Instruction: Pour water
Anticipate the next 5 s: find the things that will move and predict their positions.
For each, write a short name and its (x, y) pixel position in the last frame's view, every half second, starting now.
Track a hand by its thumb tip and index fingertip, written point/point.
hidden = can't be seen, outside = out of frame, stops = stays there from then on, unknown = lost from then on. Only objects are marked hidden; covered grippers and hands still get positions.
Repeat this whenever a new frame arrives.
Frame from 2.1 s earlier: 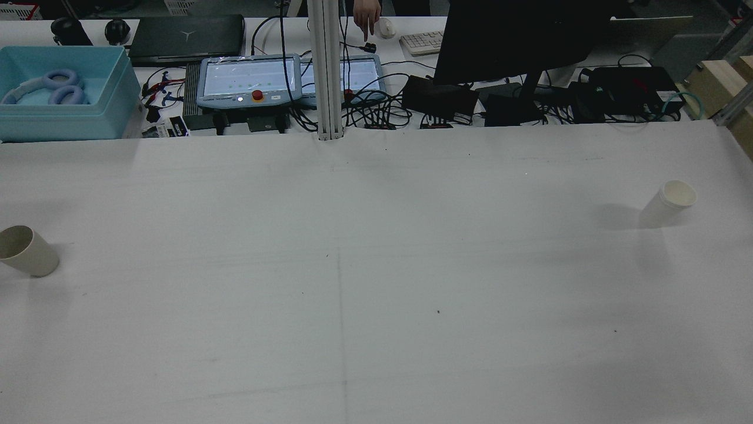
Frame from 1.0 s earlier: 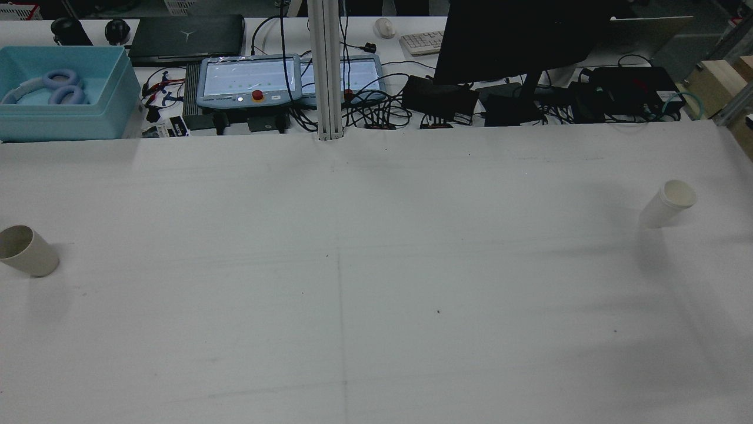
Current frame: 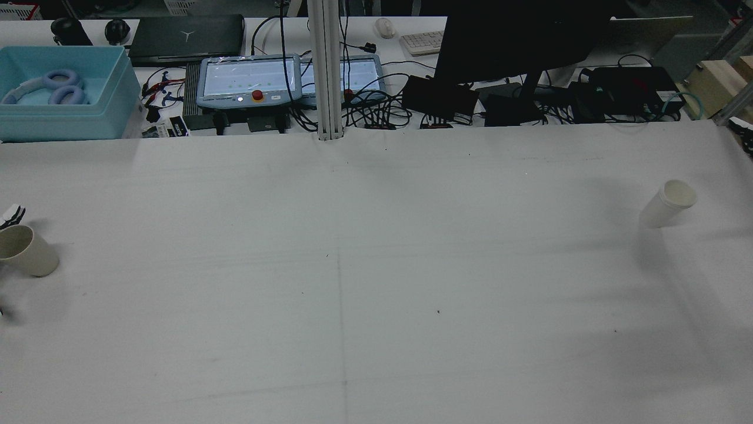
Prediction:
beige paper cup: (27, 251) (27, 250) (29, 248) (28, 249) (29, 250) (49, 234) (70, 218) (123, 238) (172, 258) (156, 254) (140, 250)
left robot hand: (1, 313)/(23, 208) (18, 306)/(41, 202) (28, 299)/(54, 211) (30, 297)/(64, 241) (41, 292)/(61, 246) (71, 268)/(82, 232) (101, 243)/(102, 217) (154, 262)/(154, 237) (204, 282)/(202, 256) (189, 277)/(186, 252) (174, 272)/(170, 247)
right robot hand: (752, 171)/(730, 121) (752, 171)/(730, 120) (752, 169)/(734, 119) (752, 168)/(737, 118) (752, 167)/(738, 116) (752, 166)/(736, 116) (752, 165)/(734, 115) (740, 182)/(728, 126) (727, 198)/(721, 138) (716, 204)/(707, 151) (704, 209)/(694, 164)
human hand: outside outside (378, 9)/(370, 12) (378, 11)/(370, 15) (377, 8)/(368, 12) (386, 10)/(378, 15) (395, 13)/(387, 18) (409, 14)/(398, 16) (422, 14)/(409, 15) outside outside

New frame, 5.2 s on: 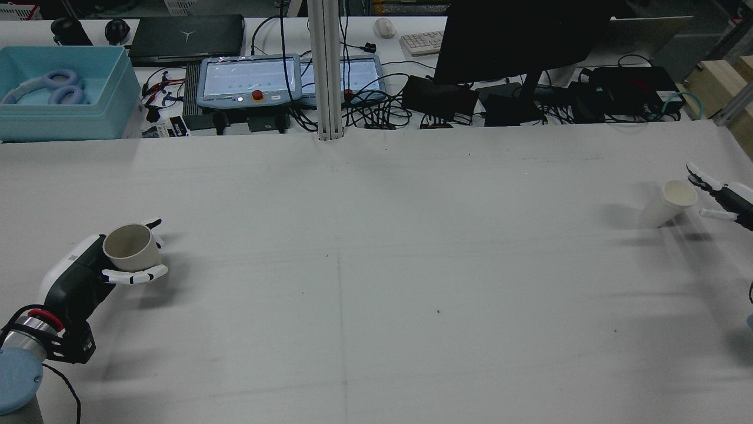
beige paper cup: (133, 249) (126, 242) (122, 238) (120, 235) (119, 233) (119, 233) (119, 234) (120, 234) (120, 234) (137, 232) (197, 237)
white paper cup: (667, 204) (667, 204) (666, 203) (667, 203) (668, 203) (669, 203) (669, 201) (671, 199) (673, 197) (683, 177) (697, 151)
left robot hand: (167, 270)/(162, 245) (161, 263)/(156, 239) (158, 259)/(153, 235) (156, 255)/(150, 232) (155, 253)/(149, 231) (155, 253)/(149, 231) (157, 254)/(150, 231) (158, 254)/(151, 232) (158, 254)/(151, 232) (173, 253)/(167, 230) (228, 259)/(224, 235)
right robot hand: (699, 212)/(687, 171) (682, 220)/(673, 170) (672, 225)/(663, 169) (670, 224)/(657, 172) (668, 220)/(655, 176) (665, 216)/(655, 180) (666, 212)/(659, 178) (671, 208)/(664, 174) (677, 203)/(670, 172) (697, 185)/(680, 158) (715, 162)/(696, 133)

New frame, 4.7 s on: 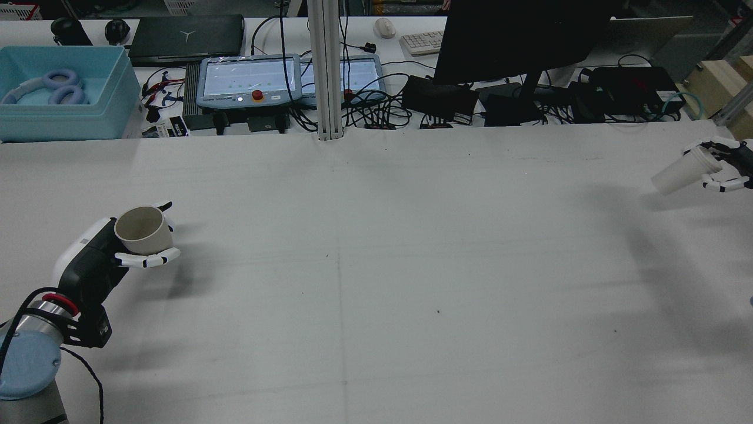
beige paper cup: (144, 231) (220, 240) (273, 246) (316, 248) (358, 243) (410, 235) (402, 229) (386, 223) (379, 221) (368, 211) (351, 204)
white paper cup: (687, 170) (700, 144) (692, 130) (677, 111) (632, 98) (569, 97) (515, 133) (463, 174) (432, 183) hidden hidden
left robot hand: (179, 252)/(173, 230) (249, 262)/(246, 237) (298, 269)/(297, 246) (338, 272)/(338, 249) (376, 268)/(377, 243) (423, 264)/(428, 236) (413, 256)/(419, 231) (397, 248)/(401, 225) (387, 247)/(394, 223) (376, 238)/(383, 213) (359, 230)/(366, 204)
right robot hand: (704, 179)/(684, 153) (718, 154)/(699, 125) (708, 137)/(684, 114) (692, 115)/(666, 96) (646, 100)/(620, 82) (579, 97)/(551, 80) (526, 134)/(498, 116) (475, 176)/(446, 157) (446, 185)/(418, 166) outside outside
human hand: outside outside outside outside outside outside outside outside outside (446, 13)/(437, 15) (437, 14)/(420, 15)

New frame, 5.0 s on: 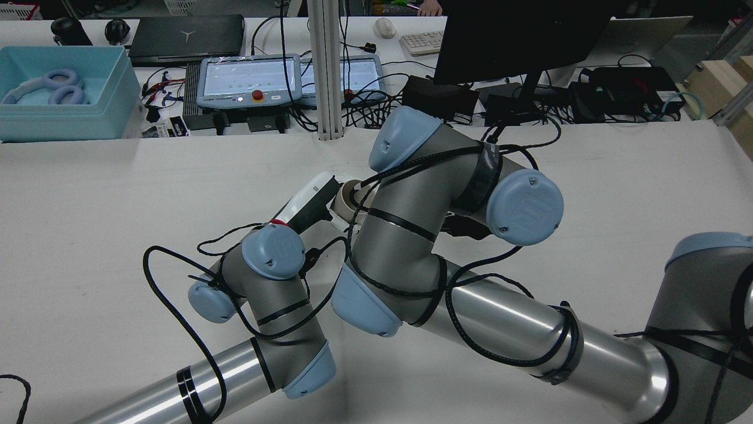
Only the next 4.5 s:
beige paper cup: (351, 204) (372, 186) (337, 167) (264, 153) (223, 167) (191, 187) (158, 196) (110, 207) (84, 210) (57, 206)
white paper cup: hidden (575, 135) (672, 71) (740, 78) hidden (752, 151) (706, 169) (676, 179) (644, 199) (638, 202)
left robot hand: (359, 230)/(366, 204) (382, 214)/(388, 189) (358, 192)/(360, 166) (294, 176)/(294, 149) (254, 187)/(254, 161) (219, 207)/(222, 181) (188, 215)/(190, 192) (141, 225)/(145, 202) (116, 228)/(120, 204) (91, 223)/(93, 199)
right robot hand: outside (587, 140)/(557, 120) (687, 73)/(657, 49) outside outside outside (709, 183)/(688, 150) (672, 213)/(671, 153) (663, 217)/(683, 145) (690, 214)/(706, 157)
human hand: (437, 14)/(420, 15) (426, 13)/(415, 15) (398, 11)/(390, 15) outside outside (405, 11)/(397, 14) (387, 36)/(376, 44) stops

